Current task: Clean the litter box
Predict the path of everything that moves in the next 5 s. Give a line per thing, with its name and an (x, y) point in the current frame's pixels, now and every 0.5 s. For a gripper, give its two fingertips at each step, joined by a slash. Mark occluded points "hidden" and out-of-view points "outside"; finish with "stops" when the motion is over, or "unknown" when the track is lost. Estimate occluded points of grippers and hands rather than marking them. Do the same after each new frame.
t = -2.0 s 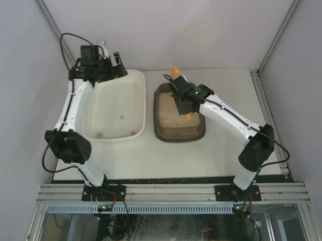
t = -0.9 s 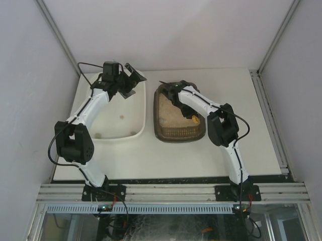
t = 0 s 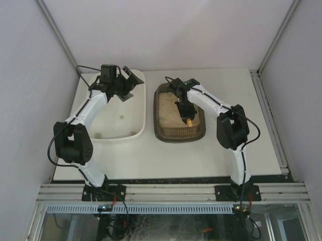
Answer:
orange slotted litter scoop: (185, 104) (185, 104) (183, 104) (182, 104) (185, 109) (181, 112) (183, 107) (185, 104) (186, 104) (174, 105) (143, 110)
grey litter clump: hidden hidden hidden hidden (178, 105) (176, 108) (177, 102) (180, 98) (183, 101) (173, 99) (141, 105)
robot's left gripper: (133, 95)/(143, 83) (132, 94)/(142, 82) (131, 95)/(142, 84) (130, 95)/(141, 84) (128, 97)/(140, 86) (118, 102)/(133, 96) (107, 100)/(124, 99) (103, 97)/(122, 96) (102, 98)/(121, 96) (103, 95)/(122, 95) (95, 90)/(108, 81)
robot's right gripper: (188, 123)/(190, 123) (192, 121)/(194, 121) (184, 124)/(186, 124) (176, 122)/(178, 122) (179, 126)/(180, 127) (175, 129)/(175, 130) (174, 127)/(175, 128) (179, 122)/(179, 122) (176, 123)/(176, 124) (166, 123)/(166, 124) (141, 124)/(142, 123)

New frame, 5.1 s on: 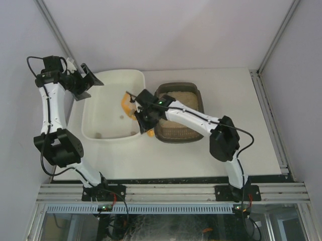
orange slotted litter scoop: (134, 111) (127, 121) (147, 104) (172, 108) (173, 121) (170, 121) (169, 119) (168, 115) (167, 112) (165, 112) (163, 113)
brown litter box with sand: (180, 112) (180, 112) (180, 112) (180, 112) (180, 112) (179, 112) (176, 112) (173, 111) (170, 111) stops
grey litter clump: (132, 106) hidden (97, 136) (97, 136) (97, 136) (97, 136) hidden hidden hidden hidden hidden
grey litter clump: (162, 121) (162, 121) (162, 121) (162, 121) (162, 121) (161, 121) (158, 119) (154, 117) (151, 115) stops
robot's left gripper: (91, 95)/(103, 84) (84, 105)/(96, 93) (81, 102)/(94, 90) (113, 97)/(129, 90) (122, 107)/(135, 95) (126, 106)/(138, 94) (126, 106)/(138, 94) (128, 105)/(140, 94) (140, 98)/(152, 88) (148, 97)/(160, 89) (150, 99)/(162, 92)
robot's right gripper: (143, 132)/(144, 131) (148, 129)/(149, 127) (156, 120)/(157, 118) (183, 131)/(185, 131) (172, 138)/(173, 138) (172, 138)/(174, 139) (163, 130)/(164, 131) (165, 125)/(166, 126) (167, 131)/(169, 132) (167, 132)/(168, 133) (163, 131)/(165, 131)

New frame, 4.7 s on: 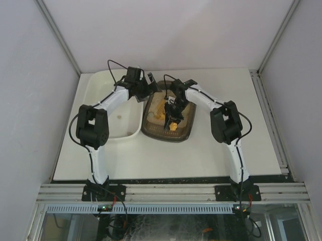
orange slotted litter scoop: (164, 112) (162, 113) (161, 115) (165, 110) (169, 110) (172, 108) (175, 101) (173, 97) (165, 96) (148, 97) (134, 107)
grey litter clump: (151, 115) (150, 115) (151, 115) (157, 109) (162, 108) (165, 104) (168, 96) (167, 92) (160, 92) (143, 95) hidden
robot's left gripper: (149, 99)/(161, 91) (150, 99)/(162, 92) (150, 99)/(161, 90) (149, 97)/(160, 88) (144, 95)/(157, 87) (127, 89)/(143, 84) (104, 107)/(123, 106) (97, 117)/(116, 115) (84, 118)/(104, 114) (89, 110)/(107, 108) (68, 106)/(85, 98)
robot's right gripper: (165, 131)/(167, 131) (163, 132)/(165, 132) (160, 130)/(161, 131) (164, 125)/(165, 126) (170, 129)/(172, 130) (170, 128)/(170, 128) (170, 120)/(171, 120) (169, 116)/(169, 117) (164, 117)/(164, 117) (153, 125)/(154, 126) (133, 126)/(135, 125)

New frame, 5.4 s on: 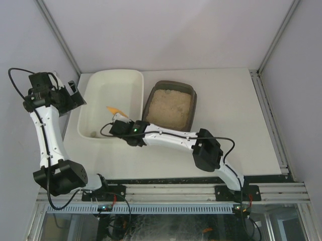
orange slotted litter scoop: (122, 119) (143, 113) (164, 107) (182, 103) (187, 106) (191, 110) (193, 113) (182, 107) (177, 100) stops
brown litter box with sand: (169, 111) (169, 111) (169, 111) (169, 111) (173, 111) (177, 112) (180, 112) stops
robot's left gripper: (68, 112)/(85, 103) (79, 102)/(97, 97) (135, 82)/(149, 87) (150, 89)/(162, 95) (151, 94)/(163, 99) (153, 101)/(166, 103) (156, 113)/(169, 112) (151, 71)/(164, 72) (158, 81)/(169, 81) (163, 77)/(173, 74) (164, 85)/(173, 81)
robot's right gripper: (143, 131)/(144, 129) (156, 123)/(158, 122) (181, 125)/(183, 125) (177, 126)/(178, 126) (173, 132)/(175, 133) (184, 130)/(186, 131) (195, 131)/(197, 131) (178, 127)/(179, 127) (171, 116)/(173, 117) stops

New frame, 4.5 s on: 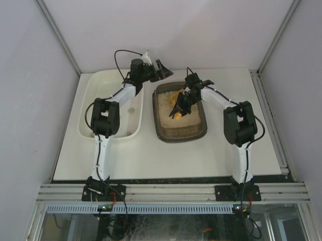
orange slotted litter scoop: (177, 101) (175, 101) (173, 101) (170, 101) (170, 103) (174, 104) (180, 112) (185, 106) (184, 107) (162, 94) (140, 107)
grey litter clump: (167, 94) (167, 94) (166, 94) (166, 95) (167, 99) (167, 102) (173, 108) (178, 100) (186, 103) (163, 93) hidden
robot's left gripper: (163, 77)/(173, 73) (164, 85)/(173, 81) (164, 85)/(174, 81) (164, 85)/(173, 81) (164, 85)/(173, 81) (163, 86)/(173, 82) (160, 82)/(171, 79) (138, 79)/(153, 79) (112, 94)/(130, 98) (82, 105)/(100, 102) (67, 113)/(81, 103)
robot's right gripper: (171, 116)/(173, 117) (169, 116)/(171, 117) (166, 114)/(167, 115) (160, 111)/(161, 112) (164, 118)/(164, 119) (167, 119)/(168, 120) (174, 129)/(176, 130) (176, 129)/(177, 129) (176, 128)/(176, 129) (160, 121)/(162, 121) (149, 131)/(151, 130)

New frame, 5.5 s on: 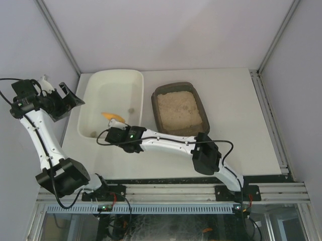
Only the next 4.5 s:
orange slotted litter scoop: (119, 124) (153, 119) (191, 113) (206, 110) (215, 107) (215, 106) (215, 106) (214, 106) (208, 110) (202, 109)
brown litter box with sand: (180, 113) (180, 113) (180, 113) (180, 113) (180, 113) (180, 113) (181, 114) (183, 117) (186, 121) (190, 131)
robot's left gripper: (69, 113)/(83, 102) (79, 95)/(95, 91) (139, 69)/(152, 79) (175, 68)/(181, 84) (174, 76)/(179, 90) (169, 79)/(172, 88) (170, 87)/(170, 87) (161, 100)/(161, 100) (158, 117)/(158, 117) (159, 135)/(161, 134)
robot's right gripper: (142, 133)/(143, 131) (157, 124)/(159, 122) (192, 130)/(194, 130) (196, 130)/(197, 130) (200, 126)/(201, 126) (198, 124)/(200, 125) (198, 123)/(199, 124) (197, 123)/(198, 124) (193, 127)/(195, 128) (189, 125)/(191, 126)

